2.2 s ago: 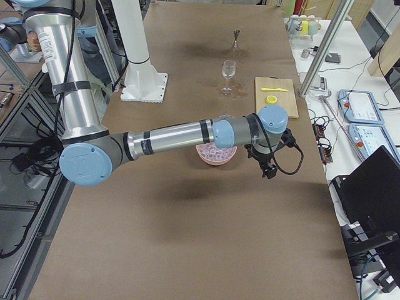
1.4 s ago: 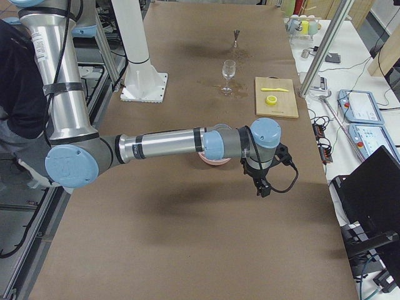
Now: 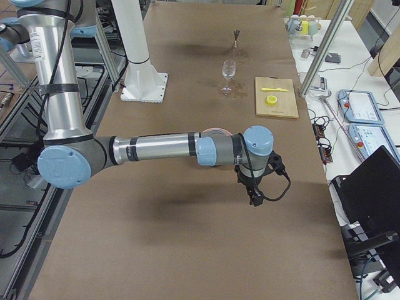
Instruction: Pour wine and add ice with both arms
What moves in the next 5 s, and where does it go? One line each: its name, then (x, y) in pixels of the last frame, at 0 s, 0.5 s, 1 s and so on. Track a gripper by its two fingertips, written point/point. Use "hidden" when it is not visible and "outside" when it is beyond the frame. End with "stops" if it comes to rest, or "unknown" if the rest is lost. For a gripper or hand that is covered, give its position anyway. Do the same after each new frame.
robot's left gripper: outside/(226, 1) (232, 1)/(227, 5) (232, 7)/(228, 12) (232, 15)/(228, 19) (230, 24)/(226, 29) (228, 30)/(224, 35) (230, 36)/(227, 41) (234, 36)/(232, 41) (236, 36)/(234, 42) stops
robot's right gripper: (241, 183)/(252, 203) (241, 183)/(252, 202) (240, 182)/(251, 202) (238, 181)/(250, 200) (239, 179)/(250, 198) stops

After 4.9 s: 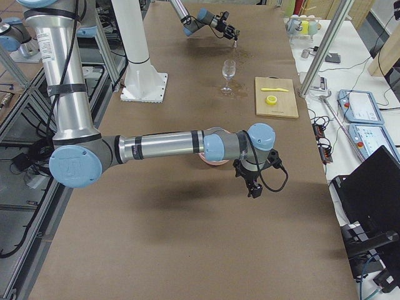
steel jigger: (236, 39) (238, 40) (241, 42) (243, 44) (239, 46) (236, 49) (234, 51) stops
robot's left gripper: (236, 38)/(235, 42) (237, 40)/(236, 42) (239, 43)/(238, 45) (244, 44)/(243, 46) (242, 48)/(240, 50) (237, 50)/(234, 54) (236, 53)/(233, 57) stops

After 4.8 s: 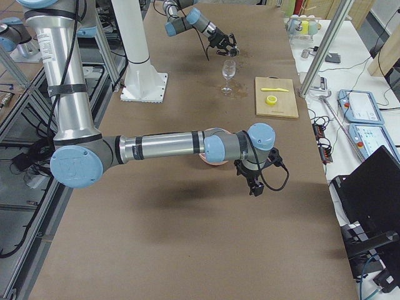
steel jigger: (234, 51) (234, 52) (233, 52) (233, 51) (235, 45) (237, 39) (237, 36) (237, 33) (237, 33) (237, 34) (237, 36)
robot's left gripper: (236, 54)/(233, 58) (236, 54)/(232, 58) (236, 54)/(232, 57) (235, 54)/(231, 56) (237, 47)/(234, 51) (239, 41)/(236, 45) (236, 37)/(235, 40) stops

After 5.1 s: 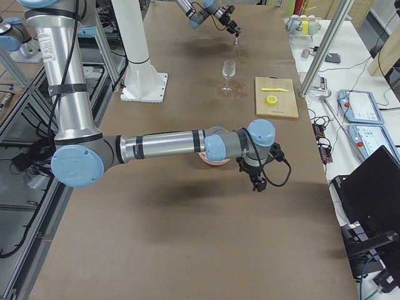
clear ice cube: hidden hidden hidden hidden (222, 150) (222, 150) (222, 150) (222, 148) (221, 142) (221, 129) (224, 98)
robot's left gripper: (237, 36)/(236, 39) (238, 31)/(236, 35) (239, 19)/(236, 23) (239, 9)/(237, 11) (234, 8)/(233, 9) stops
robot's right gripper: (242, 172)/(255, 189) (243, 170)/(256, 187) (244, 165)/(257, 182) (245, 152)/(258, 168) (237, 127)/(248, 141) (218, 122)/(227, 136) (213, 137)/(222, 150) (211, 140)/(219, 151) (213, 146)/(216, 150) (218, 126)/(221, 130) (223, 84)/(224, 88)

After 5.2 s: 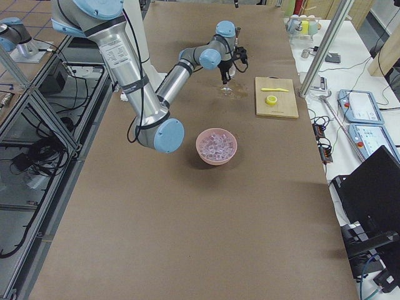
clear ice cube: (226, 85) (229, 64) (230, 64) (230, 66) hidden hidden hidden hidden (229, 74) stops
robot's left gripper: (234, 9)/(235, 11) (234, 9)/(235, 12) (234, 10)/(234, 13) (234, 10)/(235, 13) (235, 11)/(235, 15) (235, 13)/(236, 16) (232, 12)/(232, 16) (233, 11)/(233, 16) outside/(232, 6) outside outside
robot's right gripper: (225, 73)/(226, 76) (228, 60)/(229, 63) (227, 60)/(228, 63) (228, 59)/(229, 64) (232, 56)/(234, 68) (242, 80)/(245, 95) (247, 125)/(254, 141) (248, 169)/(257, 187) (244, 184)/(252, 204) stops

